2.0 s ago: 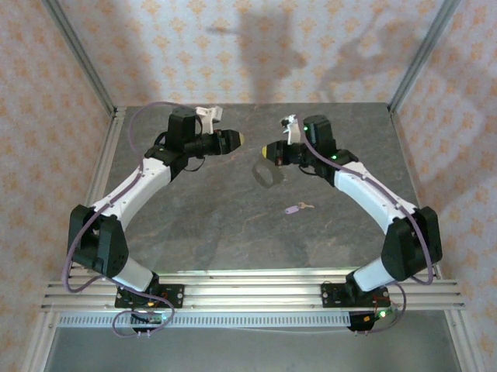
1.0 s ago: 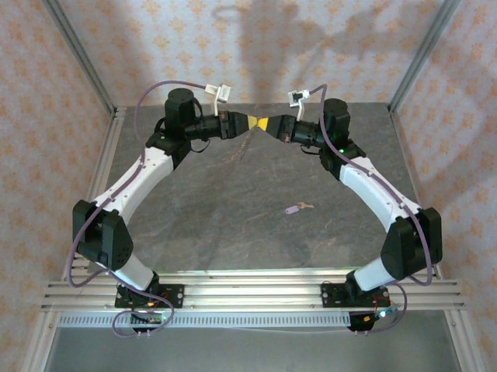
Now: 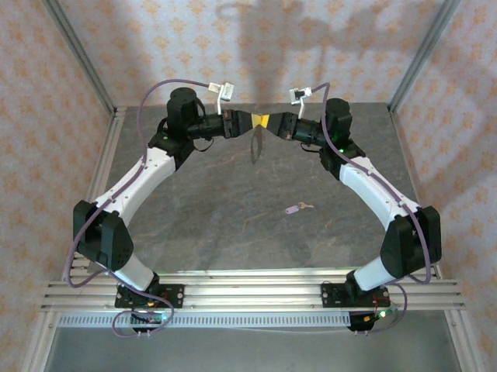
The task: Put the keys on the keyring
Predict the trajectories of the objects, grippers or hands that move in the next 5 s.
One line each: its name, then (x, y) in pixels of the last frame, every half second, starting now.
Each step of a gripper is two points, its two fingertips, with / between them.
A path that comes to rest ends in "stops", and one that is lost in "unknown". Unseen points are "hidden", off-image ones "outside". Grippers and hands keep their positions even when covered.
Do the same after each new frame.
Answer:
metal key organizer with keyring: (257, 143) (258, 146) (259, 146) (259, 144) (258, 141) (258, 146) (256, 150) (261, 152) (267, 148) (264, 151) (262, 153)
robot's left gripper: (257, 118)/(260, 119) (258, 118)/(258, 118) (258, 118)/(259, 118) (258, 117)/(260, 118) (259, 119)/(260, 119) (259, 122)/(260, 122) (259, 126)/(261, 126) (260, 125)/(260, 125) (262, 129)/(262, 129) stops
robot's right gripper: (259, 120)/(259, 120) (260, 120)/(260, 120) (260, 121)/(260, 121) (260, 124)/(260, 124) (261, 124)/(261, 124) (261, 126)/(261, 126) (260, 127)/(260, 127) (261, 126)/(261, 126) (279, 113)/(284, 116) (281, 119)/(285, 122) (269, 128)/(271, 130)

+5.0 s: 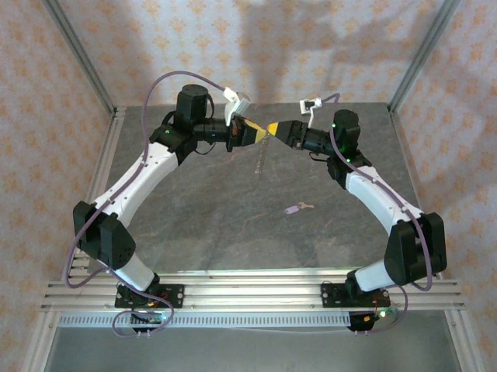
metal key organizer with keyring: (262, 153) (261, 154) (263, 153) (266, 151) (265, 151) (261, 152) (268, 149) (269, 143) (264, 141) (259, 139) (262, 137)
robot's left gripper: (264, 132)/(264, 132) (263, 131)/(263, 131) (263, 130)/(263, 130) (264, 127)/(264, 127) (264, 126)/(264, 126) (264, 126)/(264, 126) (247, 114)/(252, 114) (239, 111)/(244, 107) (252, 112)/(255, 108) stops
robot's right gripper: (268, 128)/(271, 130) (274, 131)/(277, 132) (277, 124)/(279, 126) (268, 125)/(269, 126) (267, 126)/(268, 126) (267, 127)/(267, 127) (271, 126)/(271, 126) (271, 120)/(271, 120) (267, 117)/(267, 117) (264, 115)/(264, 115) (263, 115)/(263, 115)

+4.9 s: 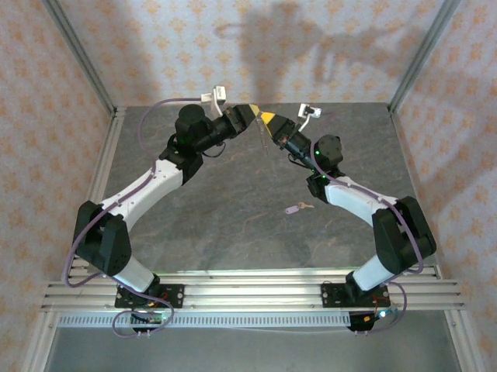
robot's left gripper: (256, 111)/(258, 109) (255, 111)/(258, 108) (257, 111)/(259, 109) (258, 111)/(258, 111) (259, 112)/(259, 112) (266, 116)/(266, 116) (267, 114)/(267, 114) (267, 113)/(267, 113) (244, 112)/(251, 108) (252, 120)/(257, 116) (259, 120)/(262, 118)
robot's right gripper: (263, 115)/(263, 115) (262, 115)/(262, 115) (261, 116)/(261, 116) (261, 117)/(261, 117) (288, 110)/(289, 113) (273, 120)/(273, 123) (268, 120)/(268, 122) (268, 119)/(268, 119) (273, 120)/(273, 120) stops

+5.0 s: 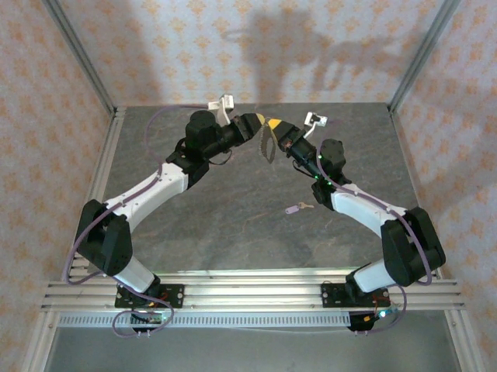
metal key organizer with keyring: (267, 142) (268, 144) (269, 146) (270, 148) (270, 150) (274, 152) (276, 149) (274, 148) (275, 144) (272, 145) (270, 149)
robot's left gripper: (259, 120)/(262, 118) (263, 121)/(265, 119) (266, 120)/(266, 120) (268, 122)/(268, 122) (270, 126)/(270, 126) (274, 128)/(274, 128) (275, 124)/(275, 124) (274, 122)/(274, 122) (260, 119)/(264, 117) (263, 123)/(267, 121) (266, 125)/(269, 123)
robot's right gripper: (271, 122)/(271, 122) (270, 122)/(270, 122) (270, 123)/(270, 123) (281, 121)/(282, 126) (292, 125)/(295, 129) (284, 125)/(285, 127) (279, 123)/(279, 125) (279, 122)/(279, 122) (282, 122)/(282, 122) (279, 123)/(279, 123) (278, 124)/(278, 124)

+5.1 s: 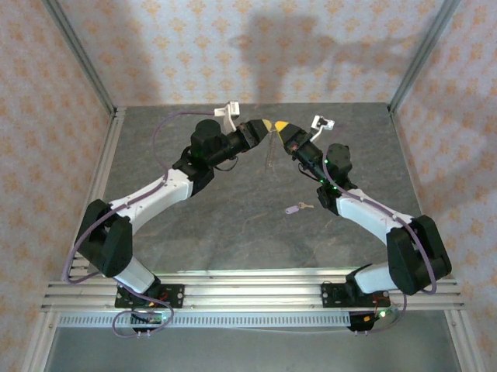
robot's left gripper: (266, 126)/(269, 123) (268, 126)/(271, 124) (270, 126)/(271, 126) (272, 125)/(273, 125) (272, 125)/(273, 124) (273, 126)/(273, 126) (266, 136)/(266, 136) (268, 128)/(268, 128) (270, 111)/(270, 111) (273, 114)/(273, 114) (265, 113)/(265, 113)
robot's right gripper: (278, 124)/(278, 124) (277, 124)/(277, 124) (276, 124)/(276, 124) (277, 124)/(277, 124) (277, 124)/(277, 124) (277, 125)/(278, 126) (301, 126)/(305, 131) (303, 161)/(308, 167) (302, 167)/(308, 173) (301, 171)/(307, 176) (303, 180)/(308, 185)

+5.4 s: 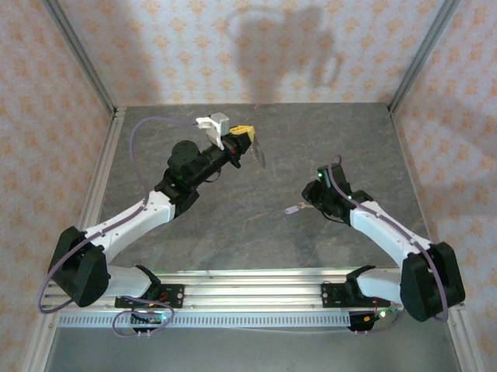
metal key organizer with keyring: (257, 150) (247, 153) (247, 153) (245, 155) (243, 158) (247, 157) (249, 157) (251, 156) (255, 157) (264, 156) (275, 154)
key with purple tag: (298, 208) (298, 208) (298, 208) (298, 208) (298, 208) (297, 199) (294, 179) (291, 159) (291, 149) stops
robot's left gripper: (252, 127)/(252, 127) (242, 127)/(242, 127) (242, 127)/(242, 127) (243, 128)/(243, 128) (244, 129)/(244, 129) (244, 129)/(244, 129) (245, 129)/(245, 129) (250, 124)/(250, 124) (255, 130)/(255, 130) (262, 126)/(262, 126) (277, 131)/(277, 131)
robot's right gripper: (307, 192)/(313, 196) (303, 198)/(309, 201) (299, 202)/(304, 204) (300, 203)/(303, 205) (301, 204)/(301, 204) (299, 203)/(300, 203) (298, 196)/(298, 196) (298, 144)/(298, 144) (294, 139)/(294, 139) (294, 139)/(294, 139) (298, 132)/(298, 132)

